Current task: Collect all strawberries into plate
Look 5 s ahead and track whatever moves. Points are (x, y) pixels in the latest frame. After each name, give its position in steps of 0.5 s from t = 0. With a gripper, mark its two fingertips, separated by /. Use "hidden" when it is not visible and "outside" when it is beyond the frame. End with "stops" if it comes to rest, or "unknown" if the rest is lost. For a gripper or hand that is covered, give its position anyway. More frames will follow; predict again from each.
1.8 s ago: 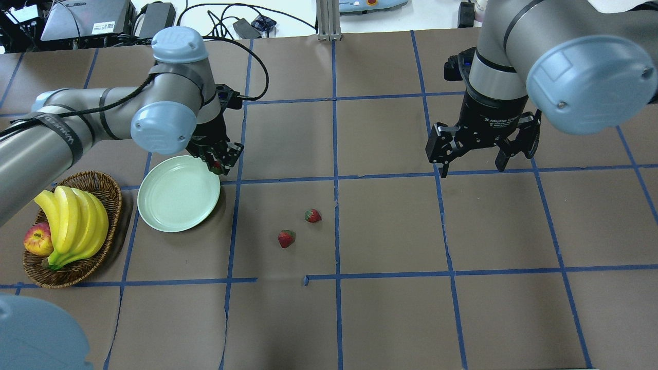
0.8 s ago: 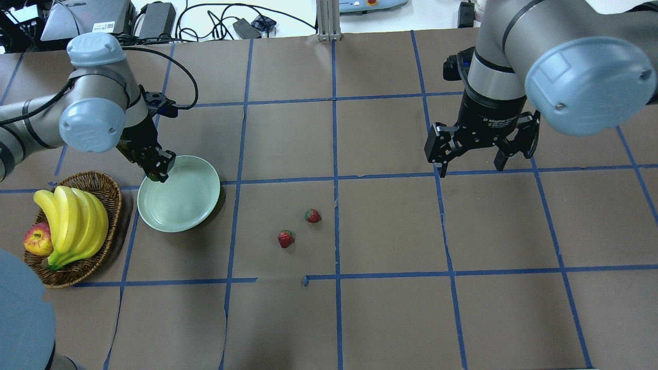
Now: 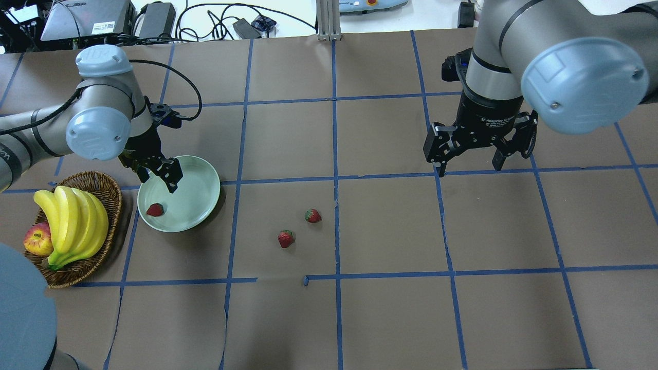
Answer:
red strawberry: (286, 238) (286, 238) (286, 238) (286, 238) (286, 238) (286, 238) (286, 238) (282, 233) (267, 217) (224, 183) (198, 188)
robot's left gripper: (150, 183)/(171, 190) (161, 169)/(194, 181) (216, 176)/(251, 187) (259, 197)/(295, 206) (267, 223)/(301, 231) (272, 230)/(304, 237) (273, 234)/(302, 241) (279, 238)/(291, 241) (267, 215)/(279, 218) (216, 180)/(229, 183) (169, 183)/(180, 187)

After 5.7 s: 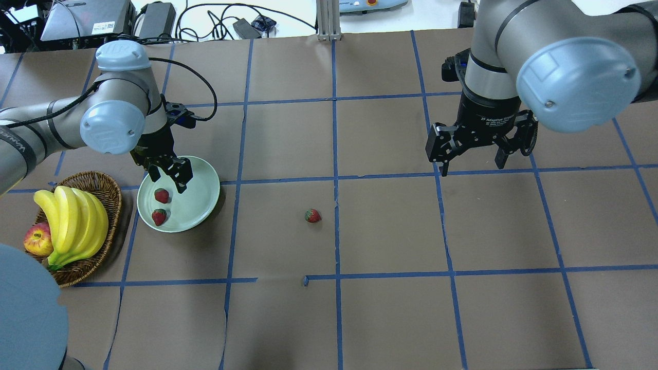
red strawberry: (313, 216) (313, 216) (313, 216) (313, 216) (312, 215) (308, 211) (303, 206) (295, 200) (232, 187) (176, 175) (201, 189)
robot's left gripper: (160, 181)/(180, 190) (175, 169)/(207, 181) (237, 179)/(269, 189) (277, 191)/(305, 202) (295, 194)/(321, 205) (303, 204)/(327, 214) (310, 211)/(319, 215) (296, 195)/(306, 199) (225, 169)/(234, 173) (177, 171)/(186, 175) (163, 163)/(189, 174)

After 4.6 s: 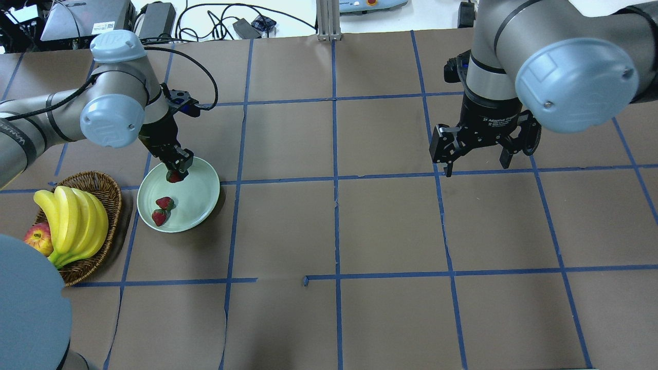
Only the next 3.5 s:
red strawberry: (174, 176) (205, 192) (202, 187) stops
robot's left gripper: (176, 171)/(184, 176) (160, 160)/(190, 172) (160, 146)/(200, 151) (155, 135)/(203, 137) (134, 131)/(188, 133) (169, 152)/(221, 152) (177, 151)/(229, 151) (176, 149)/(228, 148)
robot's right gripper: (450, 172)/(501, 165) (450, 171)/(502, 164) (451, 170)/(503, 163) (451, 161)/(504, 154) (450, 158)/(503, 150) (443, 156)/(496, 147) (422, 132)/(474, 123) (423, 135)/(478, 125)

